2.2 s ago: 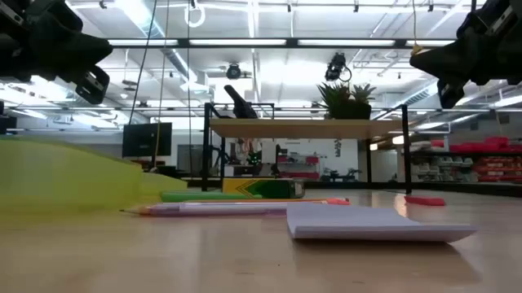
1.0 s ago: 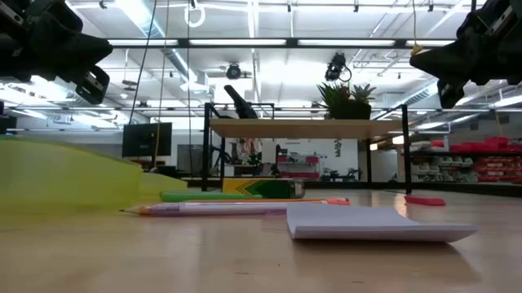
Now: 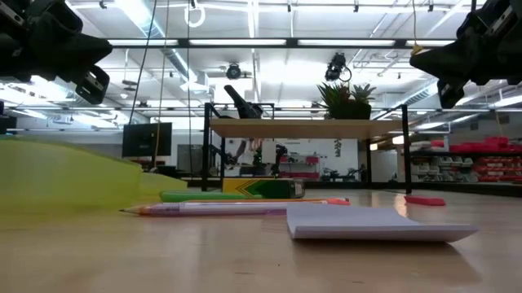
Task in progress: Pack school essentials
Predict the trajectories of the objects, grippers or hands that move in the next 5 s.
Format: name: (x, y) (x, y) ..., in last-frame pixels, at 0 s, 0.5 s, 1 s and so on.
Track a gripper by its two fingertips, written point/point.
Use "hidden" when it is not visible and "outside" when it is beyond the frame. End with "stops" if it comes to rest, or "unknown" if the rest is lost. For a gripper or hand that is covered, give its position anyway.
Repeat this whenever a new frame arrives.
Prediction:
robot's left gripper: (113, 51)/(111, 49) (113, 51)/(111, 49) (113, 51)/(111, 49) (113, 51)/(111, 49) (113, 51)/(111, 49) (113, 50)/(111, 48) (122, 35)/(121, 34) (122, 25)/(121, 24) (125, 31)/(123, 29) (132, 41)/(128, 35) (132, 50)/(129, 46)
robot's right gripper: (408, 63)/(408, 63) (408, 63)/(408, 63) (404, 58)/(404, 59) (388, 60)/(388, 60) (379, 45)/(379, 46) (333, 54)/(333, 54) (315, 61)/(315, 61) (309, 91)/(309, 91) (281, 107)/(281, 110) (248, 112)/(251, 117) (215, 118)/(220, 123)

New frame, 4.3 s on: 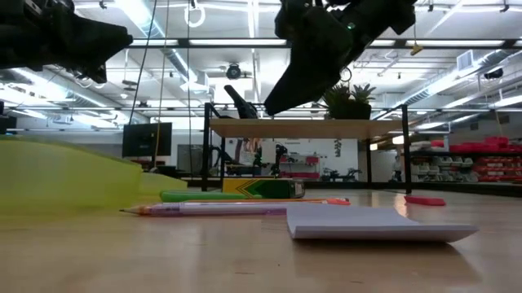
robot's left gripper: (132, 41)/(128, 35) (132, 46)/(129, 41) (132, 49)/(129, 46) (132, 50)/(129, 47) (131, 51)/(130, 48) (132, 51)/(129, 47) (134, 53)/(131, 49) (136, 59)/(132, 52) (137, 65)/(132, 56) stops
robot's right gripper: (263, 109)/(265, 114) (226, 114)/(231, 119) (205, 132)/(211, 135) (242, 173)/(245, 172) (255, 186)/(257, 184) (257, 195)/(260, 191) (235, 172)/(240, 172) (252, 202)/(255, 198) (254, 205)/(257, 199) (261, 208)/(263, 203) (265, 210)/(265, 208)

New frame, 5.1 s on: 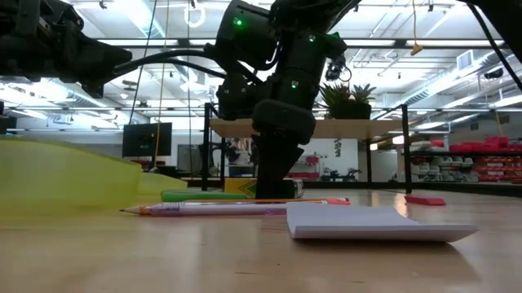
green-handled scissors: (219, 196) (212, 167) (206, 138) (160, 87) (135, 20) hidden hidden hidden (11, 150) hidden hidden
orange pencil with cap eraser: (237, 207) (237, 207) (237, 207) (237, 207) (237, 207) (237, 207) (237, 207) (237, 207) (237, 207) (252, 206) (262, 206)
yellow-green plastic pencil box: (75, 177) (73, 177) (72, 177) (72, 177) (72, 177) (72, 177) (72, 177) (72, 177) (74, 180) (80, 186) (84, 184)
robot's left gripper: (136, 66)/(132, 59) (136, 66)/(132, 59) (124, 40)/(115, 28) (117, 34)/(107, 20) outside outside outside outside outside outside outside
robot's right gripper: (265, 210)/(266, 209) (260, 192)/(261, 191) (244, 139)/(245, 140) (199, 94)/(202, 99) (165, 26)/(170, 34) outside outside outside outside/(0, 132) (55, 180)/(64, 181) (59, 187)/(79, 188)

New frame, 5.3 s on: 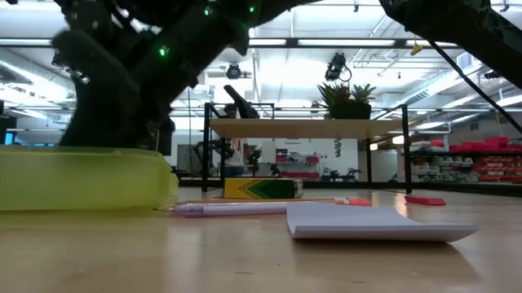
orange pencil: (263, 200) (263, 200) (263, 200) (263, 200) (263, 200) (263, 200) (263, 200) (263, 200) (263, 200) (268, 200) (281, 199)
robot's left gripper: outside (127, 26)/(120, 14) (132, 58)/(127, 47) stops
robot's right gripper: (59, 157)/(79, 160) (128, 87)/(138, 92) (169, 111)/(175, 112) (200, 66)/(203, 71) (241, 110)/(239, 115) (315, 149)/(308, 152) (338, 186)/(331, 185) (347, 208)/(340, 205) (347, 210)/(344, 209) (352, 204)/(350, 204) (361, 198)/(359, 198)

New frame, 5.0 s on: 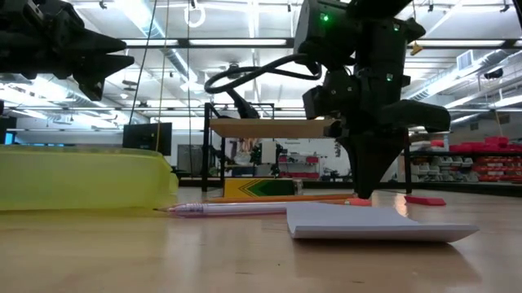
orange pencil: (281, 199) (250, 144) (220, 90) (180, 28) (92, 28) (37, 44) (42, 94) (52, 133) (47, 136) hidden hidden
orange pencil with cap eraser: (263, 206) (263, 206) (263, 206) (263, 206) (263, 206) (263, 206) (263, 206) (263, 206) (263, 206) (277, 205) (277, 205)
robot's right gripper: (361, 198)/(359, 198) (340, 150)/(339, 150) (304, 97)/(303, 97) (244, 61)/(244, 62) (163, 73)/(164, 75) (89, 80)/(90, 82) (121, 121)/(121, 122) (142, 165)/(143, 166) (149, 167)/(150, 168) (157, 171)/(157, 171) (157, 167)/(157, 168)

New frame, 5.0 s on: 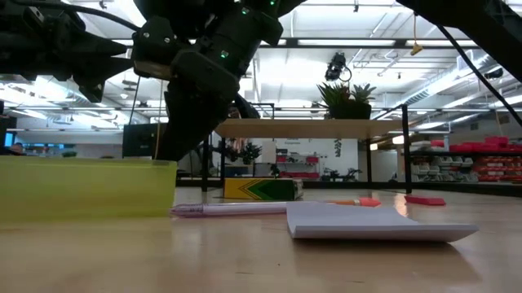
orange pencil with cap eraser: (277, 205) (277, 205) (277, 205) (277, 205) (277, 205) (277, 205) (277, 205) (277, 205) (277, 205) (285, 204) (284, 174)
robot's right gripper: (157, 167)/(157, 168) (156, 124)/(157, 125) (221, 126)/(219, 130) (241, 180)/(237, 182) (301, 191)/(290, 189) (354, 160)/(345, 163) (368, 197)/(357, 196) (368, 205)/(358, 202) (368, 212)/(361, 210) (369, 212)/(366, 211) (370, 174)/(367, 174)

